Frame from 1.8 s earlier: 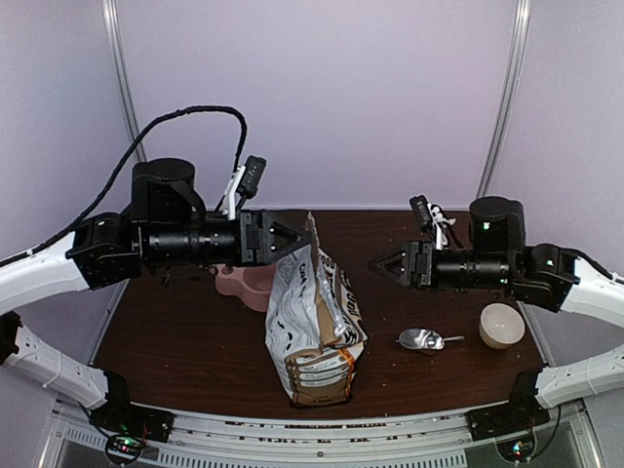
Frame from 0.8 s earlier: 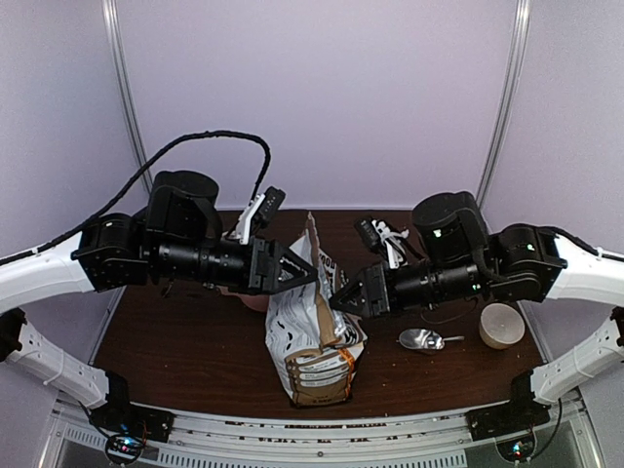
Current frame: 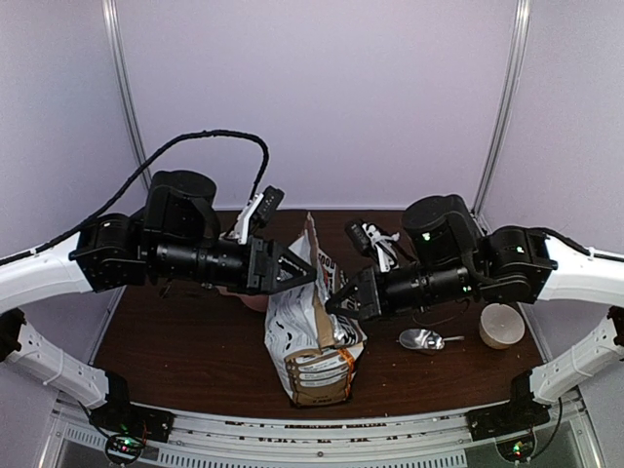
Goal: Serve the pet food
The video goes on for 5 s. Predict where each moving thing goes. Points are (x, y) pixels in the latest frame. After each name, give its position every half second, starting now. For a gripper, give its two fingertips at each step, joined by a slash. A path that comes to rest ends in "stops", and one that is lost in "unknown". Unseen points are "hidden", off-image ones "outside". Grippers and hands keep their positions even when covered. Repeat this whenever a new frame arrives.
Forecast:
left gripper: (317, 276)/(316, 272) (314, 283)/(313, 279) (313, 288)/(312, 284) (316, 292)/(315, 288) (320, 295)/(318, 291) (317, 300)/(315, 296) (317, 303)/(315, 300) (315, 307)/(313, 304) stops
right gripper: (325, 308)/(326, 304) (316, 308)/(317, 304) (309, 308)/(310, 304) (310, 310)/(311, 306) (311, 311)/(312, 307) (312, 313)/(313, 309) (311, 317)/(312, 313) (308, 321)/(309, 317) (305, 323)/(306, 318) (305, 321)/(306, 316) (311, 315)/(311, 310)

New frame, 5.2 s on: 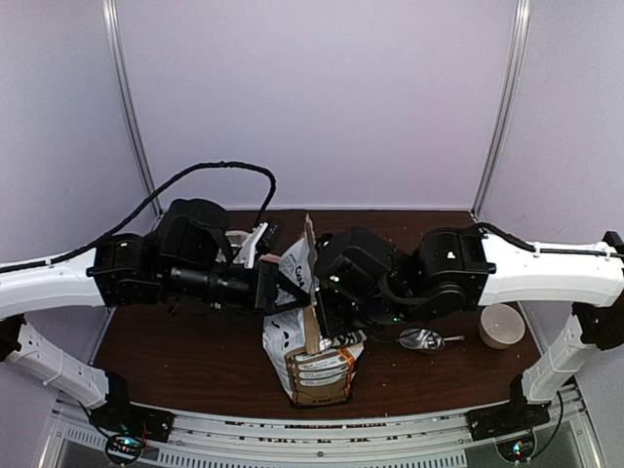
left gripper: (311, 301)/(309, 297) (310, 296)/(308, 294) (311, 287)/(310, 283) (311, 287)/(310, 283) (311, 287)/(310, 283) (311, 288)/(310, 284) (310, 290)/(309, 285) (310, 291)/(309, 287) stops
right gripper: (315, 310)/(315, 305) (339, 303)/(340, 299) (320, 296)/(321, 292) (317, 306)/(318, 302) (322, 305)/(323, 301) (318, 308)/(319, 304) (314, 310)/(315, 306) (310, 313)/(311, 309) (309, 313)/(310, 309) stops

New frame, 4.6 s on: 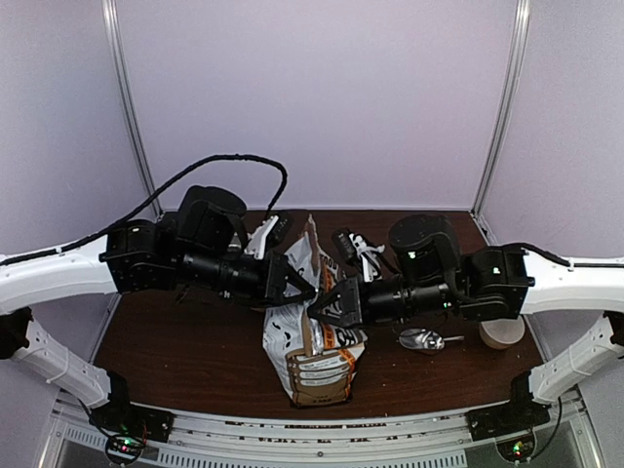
left gripper: (316, 294)/(315, 291) (311, 295)/(310, 291) (306, 295)/(305, 292) (301, 295)/(300, 292) (300, 296)/(299, 293) (299, 297)/(298, 294) (298, 297)/(297, 294) stops
right gripper: (307, 314)/(308, 310) (303, 315)/(304, 310) (299, 315)/(300, 311) (295, 316)/(296, 311) (295, 315)/(296, 311) (296, 314)/(297, 311) (300, 313)/(301, 309) (303, 313)/(304, 309) (305, 302)/(306, 298) (303, 286)/(304, 282) (293, 291)/(294, 287)

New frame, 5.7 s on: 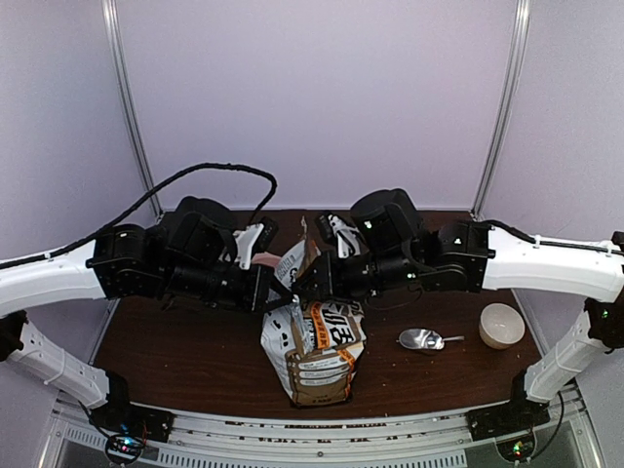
left gripper: (293, 299)/(293, 296) (293, 301)/(292, 298) (293, 301)/(292, 298) (297, 296)/(296, 294) (307, 292)/(306, 290) (309, 292)/(308, 289) (307, 293)/(307, 290) (306, 293)/(305, 291) (306, 291)/(305, 288) (298, 287)/(297, 283) (290, 282)/(289, 278)
right gripper: (292, 290)/(293, 286) (290, 291)/(291, 287) (290, 291)/(291, 288) (323, 295)/(324, 292) (319, 294)/(319, 290) (310, 296)/(311, 292) (307, 297)/(307, 293) (305, 297)/(306, 292) (310, 298)/(311, 294) (313, 295)/(314, 291) (308, 292)/(309, 288)

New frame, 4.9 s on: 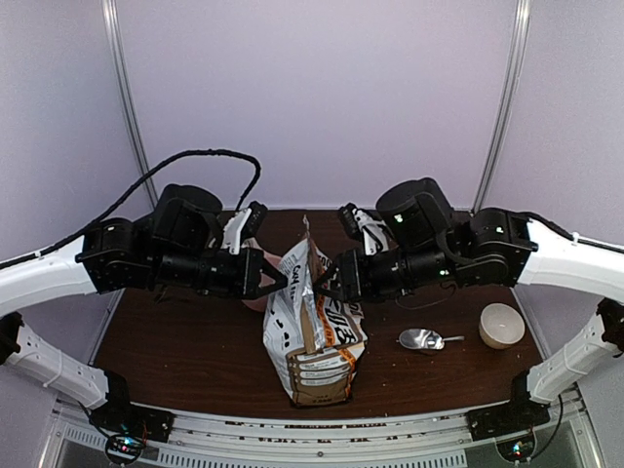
left gripper: (288, 283)/(287, 279) (294, 275)/(293, 271) (298, 265)/(296, 260) (278, 267)/(261, 250) (285, 298)/(269, 265) (299, 309)/(290, 278) (304, 302)/(302, 287) (300, 295)/(299, 291) (290, 294)/(288, 290) (274, 277)/(264, 267) (282, 253)/(267, 239)
right gripper: (312, 289)/(313, 285) (305, 292)/(306, 288) (300, 292)/(301, 288) (299, 287)/(300, 281) (321, 294)/(328, 294) (325, 297)/(333, 289) (315, 293)/(321, 279) (320, 289)/(322, 285) (335, 280)/(336, 277) (348, 273)/(356, 263) (345, 261)/(358, 247)

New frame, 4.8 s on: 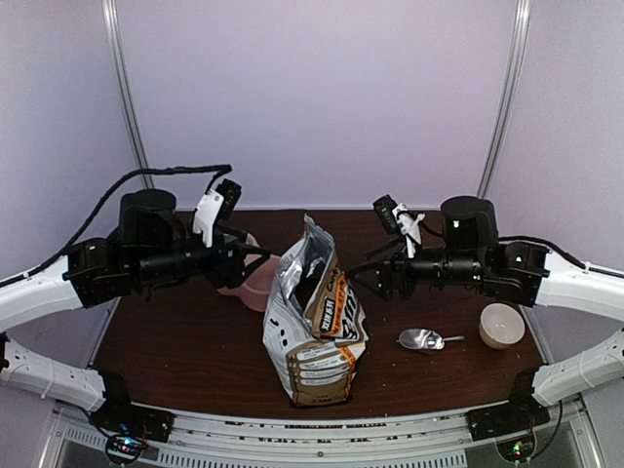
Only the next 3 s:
pet food bag: (315, 319) (315, 319) (315, 319) (316, 317) (321, 310) (349, 288) (371, 269)
left gripper: (270, 254)/(249, 235) (300, 251)/(295, 245) (308, 260)/(307, 257) (300, 264)/(299, 260) (295, 258)/(294, 255) (326, 230)/(325, 226) (353, 206)/(352, 202)
right gripper: (345, 275)/(365, 255) (344, 240)/(349, 234) (322, 243)/(323, 239) (326, 248)/(327, 244) (351, 245)/(352, 241) (388, 224)/(389, 220) (420, 206)/(421, 202)

